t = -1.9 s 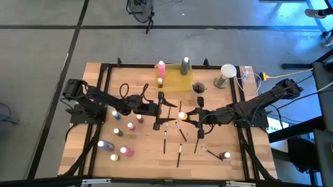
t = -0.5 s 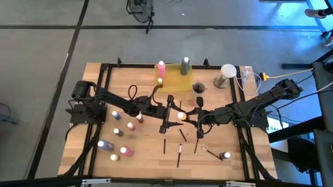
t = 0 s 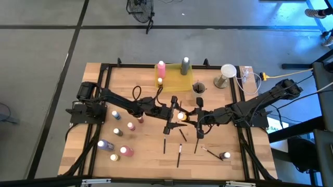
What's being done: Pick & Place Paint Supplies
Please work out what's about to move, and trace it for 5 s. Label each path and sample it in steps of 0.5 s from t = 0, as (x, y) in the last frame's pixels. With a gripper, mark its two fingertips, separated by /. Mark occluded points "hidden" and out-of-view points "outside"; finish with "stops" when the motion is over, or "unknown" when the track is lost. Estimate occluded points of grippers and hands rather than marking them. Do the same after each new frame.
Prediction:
small yellow paint bottle: (182, 116) (182, 115) (182, 114) (181, 113) (180, 112) (178, 111) (178, 111) (178, 112) stops
robot's left gripper: (190, 114)/(187, 125) (189, 115)/(188, 122) (189, 115)/(188, 120) (187, 113)/(186, 117) (187, 113)/(186, 118) (182, 110)/(182, 115) (179, 109)/(180, 113) stops
robot's right gripper: (182, 120)/(182, 116) (182, 120)/(182, 116) (182, 123)/(183, 112) (184, 120)/(186, 108) (181, 119)/(182, 107) (185, 119)/(186, 108) (180, 119)/(181, 108) (178, 118)/(178, 108) (176, 118)/(176, 108) stops

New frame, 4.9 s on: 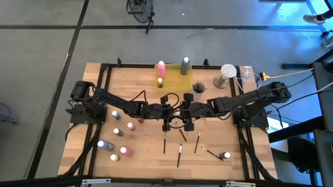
small yellow paint bottle: (177, 114) (177, 114) (177, 113) (178, 110) (185, 100) hidden hidden hidden hidden hidden (175, 81)
robot's left gripper: (179, 111)/(179, 116) (179, 111)/(179, 116) (179, 111)/(179, 116) (179, 107)/(180, 115) (166, 94)/(169, 101) (147, 92)/(151, 99) (146, 93)/(150, 100) (144, 96)/(148, 103) (144, 96)/(147, 103) stops
robot's right gripper: (175, 116)/(175, 108) (175, 115)/(175, 110) (175, 114)/(175, 110) (177, 113)/(177, 109) (188, 103)/(190, 99) (188, 82)/(190, 78) (190, 69)/(192, 67) (187, 72)/(190, 70) (182, 75)/(184, 73) (175, 79)/(177, 76) (173, 81)/(175, 78)

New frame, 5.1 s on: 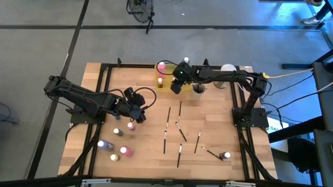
robot's right gripper: (173, 81)/(175, 78) (176, 82)/(178, 79) (176, 81)/(178, 79) (176, 81)/(178, 78) (174, 83)/(176, 80) (174, 85)/(177, 81) (173, 83)/(177, 78) (181, 84)/(185, 78) (187, 109)/(188, 102) (200, 124)/(206, 119) (198, 131)/(205, 128)

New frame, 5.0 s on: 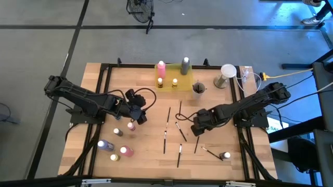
robot's left gripper: (146, 101)/(149, 108) (144, 103)/(146, 111) (143, 104)/(146, 111) (144, 109)/(145, 117) stops
robot's right gripper: (198, 131)/(205, 128) (198, 128)/(206, 128) (199, 128)/(207, 129) (197, 130)/(205, 131) (198, 131)/(206, 134) (199, 133)/(204, 135) (200, 133)/(203, 134) (202, 132)/(202, 132) stops

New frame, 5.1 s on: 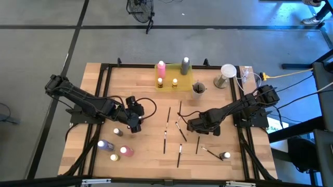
thin black paintbrush: (198, 142) (198, 142) (198, 142) (197, 141) (196, 141) (196, 141) (196, 141) (196, 141) (196, 140) (197, 137) (202, 128)
robot's right gripper: (200, 132)/(200, 133) (200, 131)/(200, 131) (199, 130)/(200, 130) (198, 128)/(199, 128) (197, 127)/(199, 128) (197, 130)/(198, 130) (197, 131)/(198, 131) (197, 131)/(198, 131) (198, 130)/(198, 130) (195, 127)/(195, 127) (202, 120)/(202, 120)

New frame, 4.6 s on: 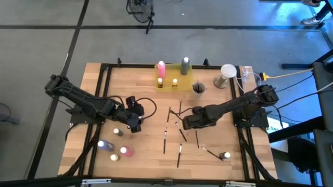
thin black paintbrush: (197, 137) (203, 125) (210, 114) (216, 103) (220, 93) (219, 92) (214, 94) (208, 90) (202, 84) (201, 83) hidden
robot's right gripper: (195, 126)/(195, 126) (203, 117)/(203, 117) (201, 106)/(201, 106) (217, 94)/(217, 94) (224, 87)/(224, 87) (223, 88)/(223, 88) (217, 92)/(217, 92) (212, 86)/(212, 86) (203, 79)/(203, 79) stops

